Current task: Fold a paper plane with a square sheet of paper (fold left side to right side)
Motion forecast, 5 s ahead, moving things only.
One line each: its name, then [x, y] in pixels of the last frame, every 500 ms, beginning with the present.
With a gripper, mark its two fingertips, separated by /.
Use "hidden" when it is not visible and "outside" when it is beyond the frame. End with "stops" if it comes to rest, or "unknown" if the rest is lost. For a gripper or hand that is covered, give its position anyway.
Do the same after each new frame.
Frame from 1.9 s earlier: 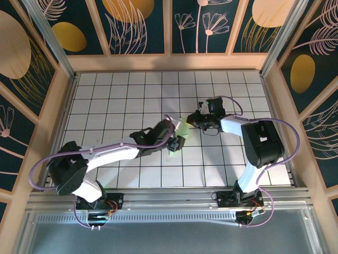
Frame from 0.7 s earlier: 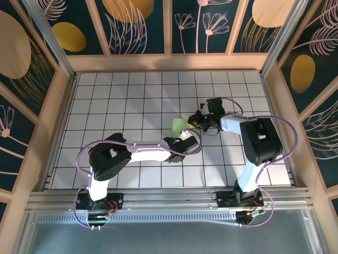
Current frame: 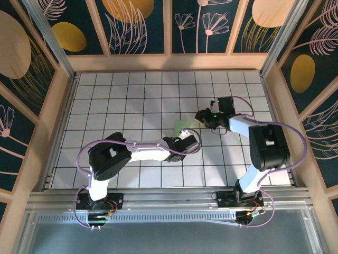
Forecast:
robot's left gripper: [177, 145]/[177, 145] [181, 141]/[181, 141] [183, 137]/[183, 137] [186, 137]/[186, 137] [187, 137]/[187, 137] [187, 138]/[187, 138] [186, 138]/[187, 137] [183, 136]/[185, 134] [184, 133]/[185, 133] stops
robot's right gripper: [195, 118]/[198, 121] [214, 121]/[219, 125] [207, 126]/[212, 129] [195, 126]/[199, 129] [190, 122]/[195, 126] [188, 123]/[193, 126] stops

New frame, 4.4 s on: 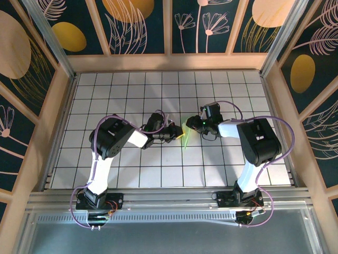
robot's left gripper: [184, 133]/[184, 133] [183, 133]/[183, 133] [183, 133]/[183, 133] [183, 133]/[183, 133] [183, 133]/[183, 133] [183, 133]/[183, 133] [183, 133]/[183, 133] [183, 133]/[183, 133] [183, 133]/[183, 133] [178, 130]/[179, 129] [187, 135]/[187, 135]

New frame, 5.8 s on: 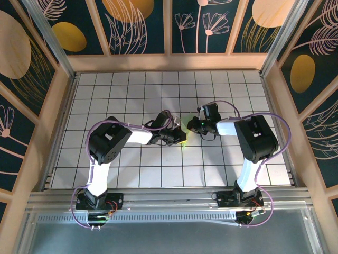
robot's right gripper: [188, 128]/[188, 128] [188, 128]/[188, 128] [189, 124]/[190, 124] [188, 130]/[188, 130] [187, 130]/[187, 130] [187, 129]/[187, 129] [190, 125]/[191, 125] [191, 123]/[191, 123] [194, 117]/[194, 117] [199, 108]/[199, 108] [198, 112]/[198, 112]

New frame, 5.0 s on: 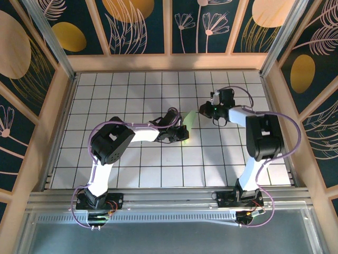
robot's right gripper: [199, 111]/[199, 111] [187, 124]/[187, 124] stops

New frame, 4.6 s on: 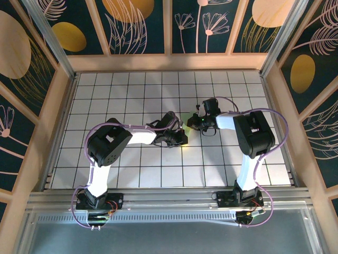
robot's left gripper: [187, 143]/[187, 143] [187, 144]/[188, 144] [187, 149]/[187, 149] [188, 141]/[188, 141] [191, 138]/[191, 138] [190, 139]/[190, 139] [191, 140]/[191, 140] [191, 141]/[191, 141] [191, 144]/[191, 144] [191, 148]/[191, 148] [183, 132]/[183, 132]
robot's right gripper: [187, 126]/[187, 126] [187, 126]/[187, 126] [187, 126]/[187, 126] [187, 126]/[187, 126] [186, 126]/[186, 126] [186, 126]/[186, 126] [186, 126]/[186, 126] [186, 126]/[186, 126] [185, 127]/[185, 127] [185, 127]/[185, 127] [187, 118]/[190, 119]

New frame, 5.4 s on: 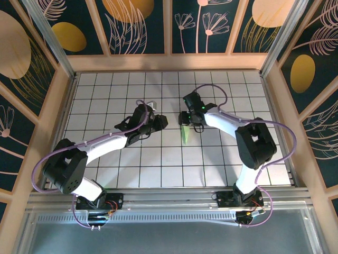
green paper: [185, 127] [186, 123] [187, 118] [186, 111] [169, 119] [158, 126] [166, 127] [172, 126] stops
robot's left gripper: [163, 121]/[166, 120] [157, 119]/[161, 117] [146, 114]/[154, 111] [137, 115]/[150, 109] [127, 117]/[140, 109] [120, 119]/[133, 110] [123, 122]/[137, 114] [139, 123]/[152, 116] [140, 123]/[154, 116] [126, 123]/[142, 116] [122, 125]/[138, 118]
robot's right gripper: [182, 121]/[190, 121] [187, 124]/[189, 124] [190, 113]/[190, 113] [191, 109]/[191, 109] [171, 118]/[171, 118] [163, 124]/[163, 124] [169, 126]/[169, 127] [175, 126]/[176, 126] [178, 125]/[181, 126] [171, 124]/[178, 125] [173, 128]/[178, 129]

